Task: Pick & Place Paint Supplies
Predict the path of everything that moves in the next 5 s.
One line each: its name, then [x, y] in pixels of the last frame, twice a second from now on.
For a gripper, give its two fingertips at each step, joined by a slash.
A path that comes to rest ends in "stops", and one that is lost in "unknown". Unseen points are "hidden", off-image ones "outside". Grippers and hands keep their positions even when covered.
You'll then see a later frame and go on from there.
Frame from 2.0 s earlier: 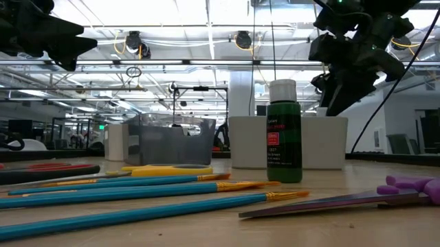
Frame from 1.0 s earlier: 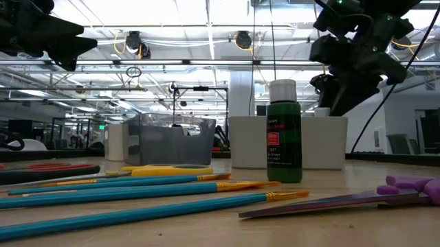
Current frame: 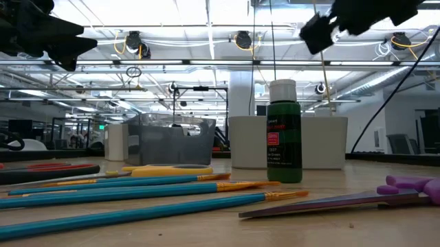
green paint bottle: [284, 132] [284, 132] [284, 132] [284, 132] [284, 132] [284, 132] [280, 121] [272, 100] [272, 67] [272, 57] [270, 65]
robot's right gripper: [333, 16]/[302, 38] [360, 22]/[305, 44] [308, 54]/[264, 72] [281, 97]/[255, 105] [281, 104]/[262, 111] [278, 105]/[264, 110] [275, 106]/[266, 109] [266, 76]/[259, 82] [270, 37]/[263, 46] [271, 30]/[267, 37] [268, 53]/[266, 58]

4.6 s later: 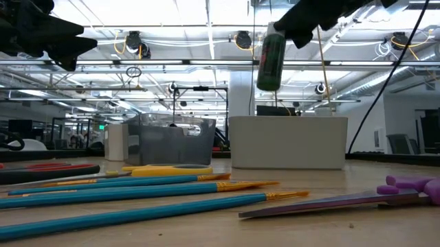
green paint bottle: [272, 57] [269, 67] [267, 78] [309, 37] hidden hidden hidden hidden hidden hidden hidden
robot's right gripper: [271, 40]/[268, 46] [268, 54]/[266, 59] [265, 61]/[264, 65] [296, 21]/[285, 31] outside outside outside outside outside outside outside

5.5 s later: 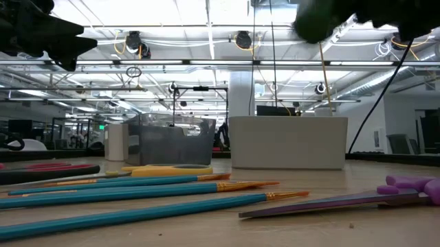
green paint bottle: [318, 16] [261, 58] [252, 91] [258, 130] hidden [263, 139] stops
robot's left gripper: [97, 43]/[82, 30] [97, 43]/[82, 30] [97, 43]/[82, 30] [96, 42]/[82, 29] [96, 42]/[82, 29] [96, 42]/[82, 29] [96, 42]/[82, 29] [96, 42]/[82, 29] [98, 39]/[85, 37] [98, 22]/[84, 7] [106, 11]/[101, 3]
robot's right gripper: outside [268, 24]/[268, 28] [254, 77]/[254, 79] [258, 116]/[257, 117] [253, 126]/[253, 125] [266, 77]/[264, 79] [330, 41]/[318, 49] [354, 35]/[337, 43] [350, 29]/[334, 37] outside/[328, 4] outside/[324, 7]

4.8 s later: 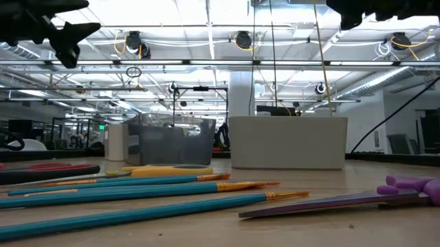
robot's left gripper: [100, 24]/[88, 3] [76, 11]/[76, 11] outside outside outside outside outside outside outside outside outside
robot's right gripper: outside/[326, 7] outside/[319, 11] outside/[299, 7] outside/[296, 5] outside/[298, 2] outside/[298, 1] outside/[299, 3] outside/[298, 1] outside/[299, 1] outside/[299, 1] outside/[299, 5]

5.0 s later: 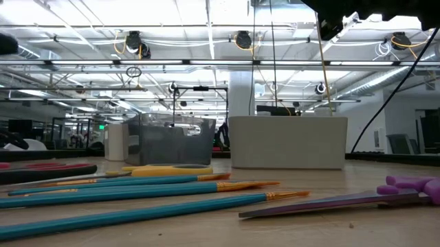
red and black scissors: [38, 172] [33, 172] [30, 172] [28, 172] [27, 172] [27, 172] [27, 172] [27, 172] [24, 172] [20, 172] [7, 174]

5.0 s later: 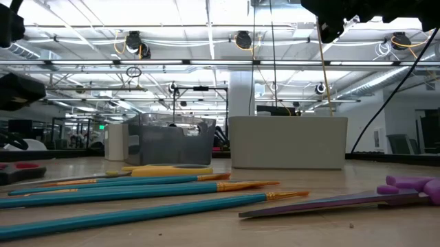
pale paint bottle with black label: hidden hidden hidden hidden hidden [228, 3] [255, 11] [237, 10] [204, 4] [223, 18] [223, 25]
robot's left gripper: outside outside outside outside outside [169, 46]/[167, 37] [267, 31]/[270, 22] [245, 31]/[244, 23] [218, 15]/[215, 5] [230, 39]/[230, 32] [229, 47]/[230, 40]
robot's right gripper: outside/[299, 10] outside/[300, 10] outside/[299, 9] outside/[300, 10] outside/[300, 10] outside/[299, 10] outside/[300, 12] [316, 14]/[302, 29] outside outside [226, 0]/[231, 17]

